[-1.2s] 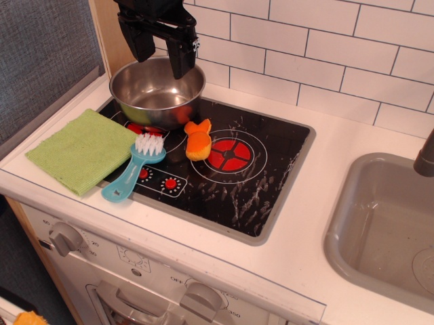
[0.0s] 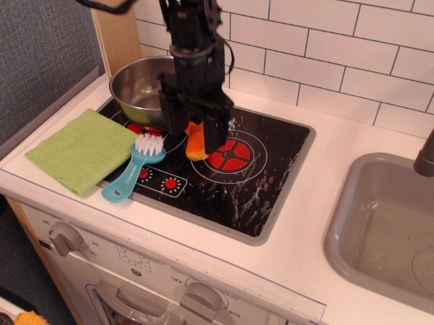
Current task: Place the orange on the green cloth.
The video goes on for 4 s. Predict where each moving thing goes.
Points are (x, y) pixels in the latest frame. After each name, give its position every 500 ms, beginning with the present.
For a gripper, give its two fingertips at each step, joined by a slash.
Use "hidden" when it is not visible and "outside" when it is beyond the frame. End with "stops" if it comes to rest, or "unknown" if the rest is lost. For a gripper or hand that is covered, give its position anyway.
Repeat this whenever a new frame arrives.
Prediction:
orange plush fish: (198, 140) (202, 143) (201, 144) (161, 130) (121, 115) (81, 101) (74, 118) (78, 136) (81, 146)
black robot gripper: (177, 133)/(214, 149) (180, 148)/(214, 164) (186, 154)/(207, 164) (145, 141)/(165, 152) (104, 129)/(123, 140) (62, 116)/(80, 128) (54, 131)/(71, 143) (53, 133)/(77, 148) (46, 129)/(79, 146)

